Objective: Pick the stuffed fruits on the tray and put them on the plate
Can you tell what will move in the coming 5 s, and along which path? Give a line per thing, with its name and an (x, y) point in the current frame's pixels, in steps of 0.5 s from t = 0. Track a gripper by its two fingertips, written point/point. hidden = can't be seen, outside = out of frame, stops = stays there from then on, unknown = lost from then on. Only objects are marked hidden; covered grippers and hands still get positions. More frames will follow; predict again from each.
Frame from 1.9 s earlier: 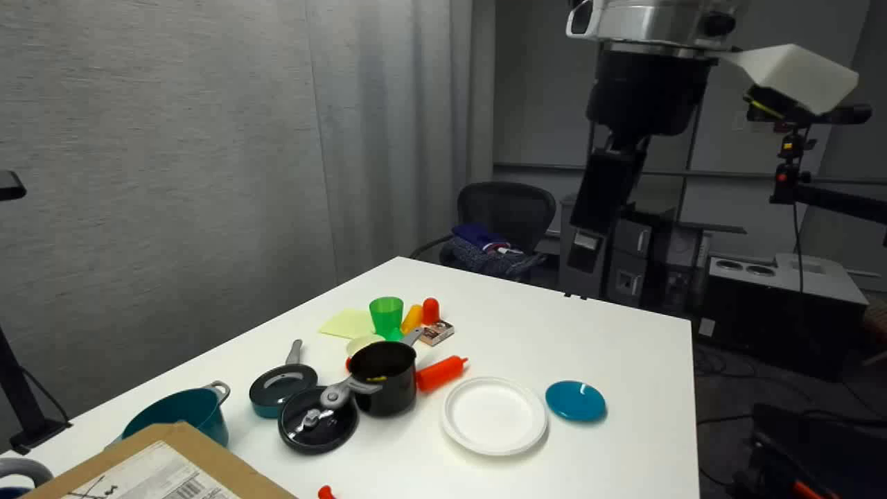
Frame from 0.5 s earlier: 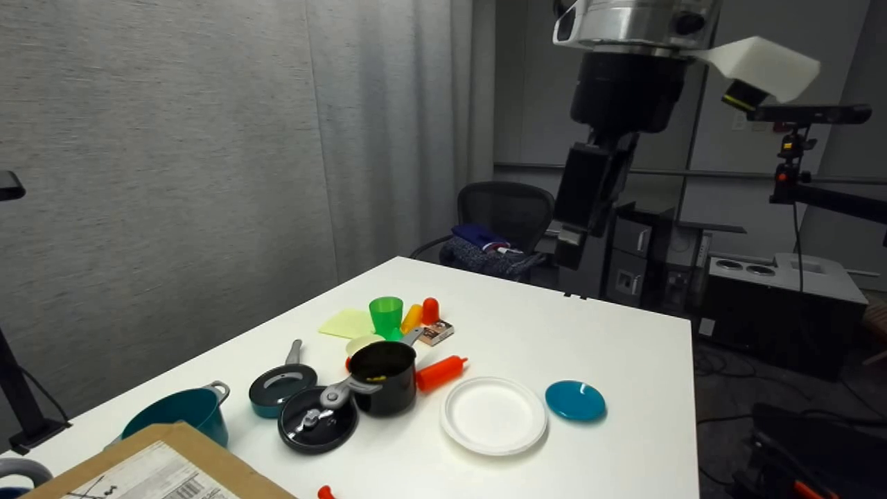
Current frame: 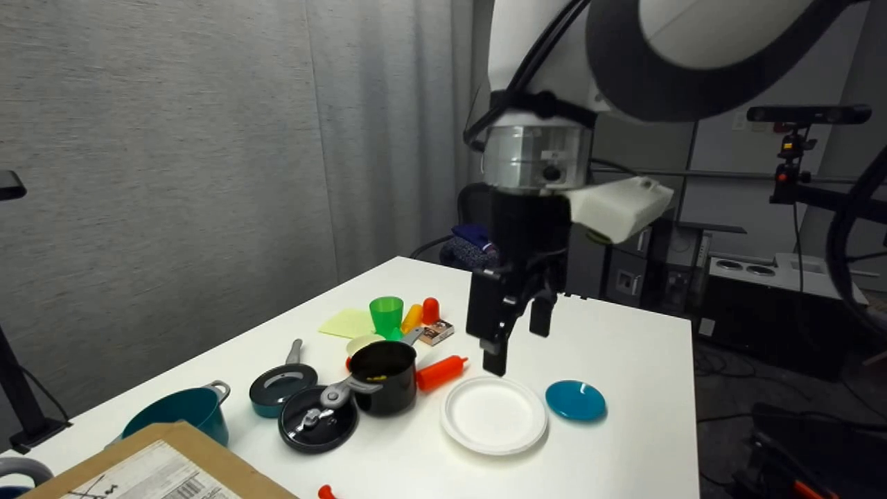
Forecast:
watermelon slice plush: hidden hidden hidden hidden hidden hidden (513, 408) (501, 375) (518, 347) (514, 382) hidden
gripper: (537, 334)/(496, 369) (539, 390)/(497, 433) (569, 402)/(530, 442) (592, 470)/outside outside outside (526, 453)/(523, 456) (498, 363)/(494, 364) (518, 337)/(513, 337) (529, 363)/(495, 367) (517, 423)/(457, 436)

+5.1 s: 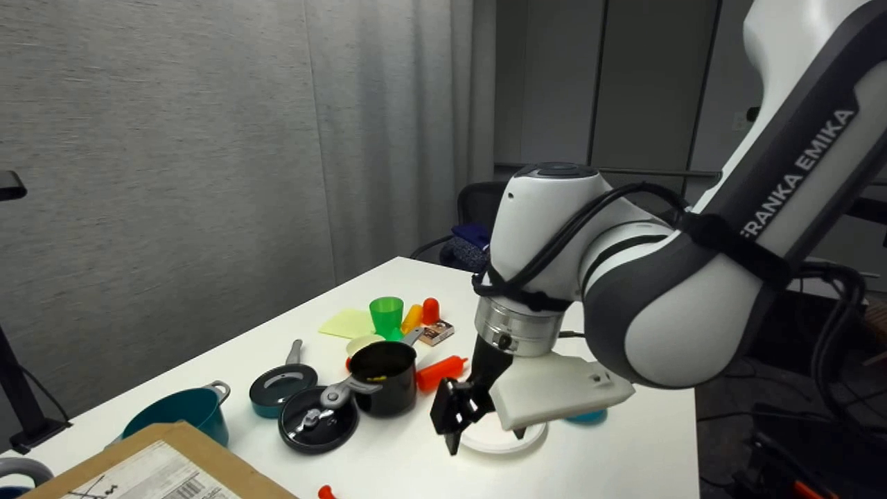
orange plush: hidden hidden hidden hidden hidden hidden hidden (516, 347) (524, 353) (513, 363) (497, 393)
gripper: (513, 434)/(452, 449) outside outside outside outside outside outside (498, 368)/(491, 371) (531, 346)/(524, 347) (518, 358)/(510, 359) (501, 378)/(482, 383)

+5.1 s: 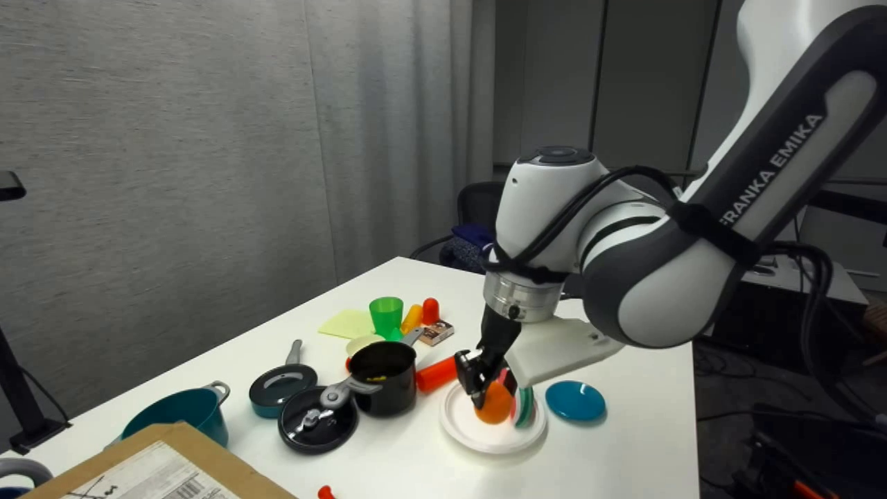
orange plush: (493, 403) (496, 475) (499, 487) (499, 487) (499, 487) (499, 487) (496, 487) (496, 487) (494, 485) (492, 462) (491, 422)
gripper: (505, 393)/(477, 403) (540, 416)/(484, 442) (541, 466)/(479, 495) (531, 446)/(476, 481) (530, 453)/(475, 491) (530, 453)/(474, 490) (518, 463)/(463, 498) (515, 467)/outside (498, 479)/(481, 492) (475, 443)/(468, 447) (487, 373)/(479, 375)

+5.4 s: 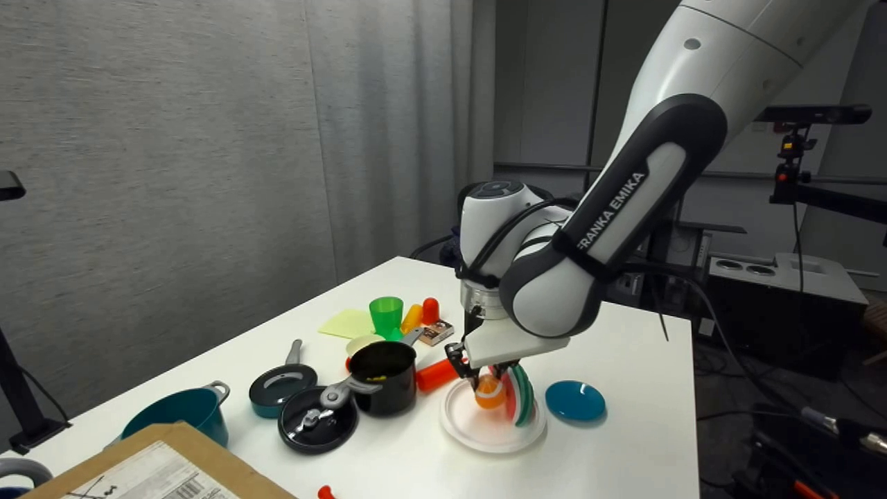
orange plush: (489, 391) (487, 408) (482, 412) (482, 412) hidden hidden hidden hidden hidden hidden (482, 412)
gripper: (494, 384)/(476, 388) (500, 400)/(454, 414) (491, 438)/(439, 463) (514, 432)/(469, 463) outside outside outside outside outside outside (440, 498)/outside

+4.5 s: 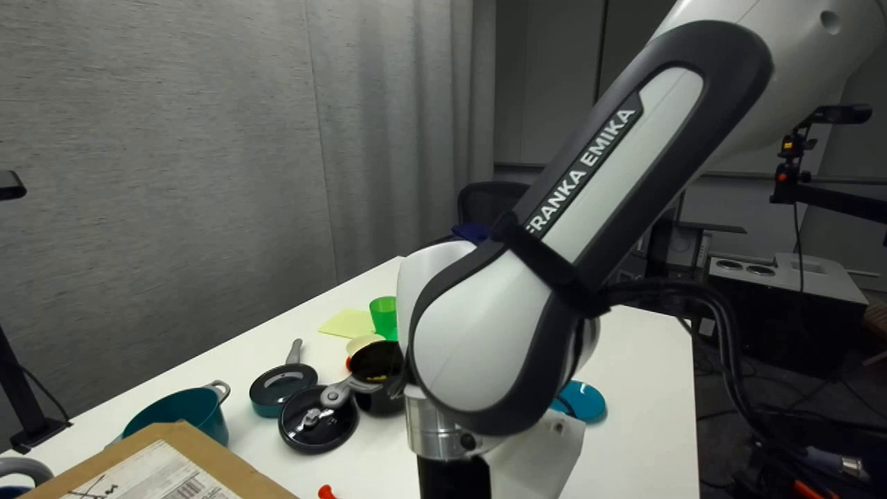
purple fruit plush: hidden (428, 477) (452, 474) hidden hidden hidden hidden hidden hidden hidden hidden
gripper: outside (438, 490)/(424, 498) outside outside outside outside outside outside outside outside outside

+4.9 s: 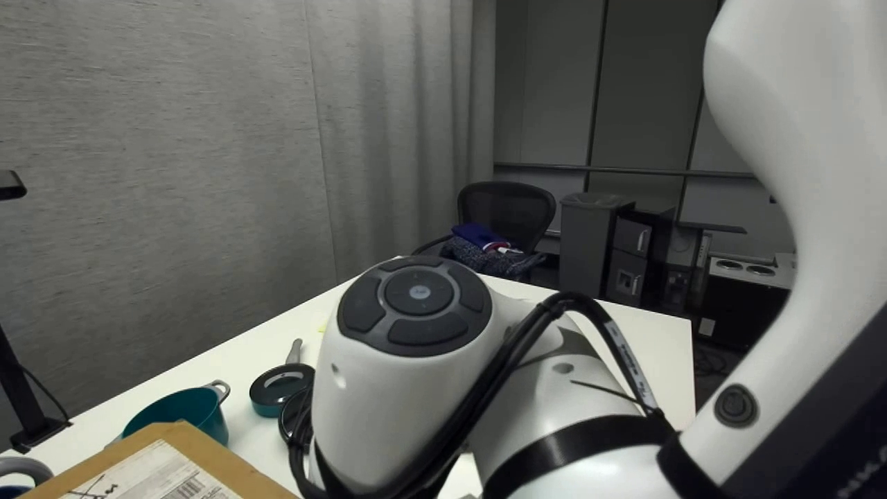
watermelon slice plush: hidden hidden hidden hidden hidden hidden hidden (510, 394) (517, 392) (528, 388) (526, 386)
orange plush: hidden hidden hidden hidden hidden hidden hidden (482, 412) (490, 411) (503, 408) (504, 406)
purple fruit plush: hidden hidden hidden hidden hidden hidden hidden (410, 442) (449, 416) (481, 410) (475, 397)
white plate: hidden hidden hidden hidden hidden hidden hidden (489, 414) (496, 412) (507, 409) (507, 409)
small bottle with red cap: hidden hidden hidden hidden hidden hidden hidden (369, 492) (388, 497) (390, 497) (382, 495)
gripper: outside outside outside outside outside outside outside (412, 436)/(399, 442) (458, 408)/(446, 411) (493, 412)/(481, 415) (480, 400)/(468, 402)

